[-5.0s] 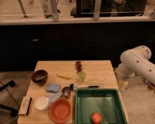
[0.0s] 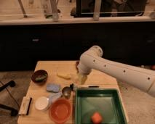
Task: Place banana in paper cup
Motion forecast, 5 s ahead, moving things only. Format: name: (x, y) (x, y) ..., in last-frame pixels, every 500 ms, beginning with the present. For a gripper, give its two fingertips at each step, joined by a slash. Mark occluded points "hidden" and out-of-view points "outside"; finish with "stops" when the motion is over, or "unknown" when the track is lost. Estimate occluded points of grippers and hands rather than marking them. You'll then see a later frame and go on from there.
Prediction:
robot's right gripper: (81, 83)/(77, 67) (77, 82)/(74, 66) (73, 81)/(70, 65) (70, 79)/(67, 65) (67, 79)/(66, 65) (65, 79)/(63, 65) (65, 80)/(63, 66) (62, 80)/(61, 66) (62, 80)/(61, 66) (63, 79)/(62, 68) (63, 81)/(62, 68)

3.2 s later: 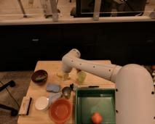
robot's right gripper: (63, 80)/(62, 66) (64, 80)/(62, 66) (61, 80)/(60, 67) (63, 79)/(62, 68) (63, 80)/(62, 69) (63, 79)/(62, 70) (62, 81)/(61, 68) (61, 81)/(60, 68) (62, 82)/(62, 69) (62, 80)/(62, 72) (63, 76)/(63, 75)

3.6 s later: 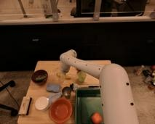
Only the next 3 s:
robot's right gripper: (61, 81)/(60, 69) (62, 82)/(62, 70) (62, 80)/(62, 73) (63, 76)/(63, 75) (63, 75)/(63, 74) (63, 74)/(63, 73) (63, 73)/(63, 73)

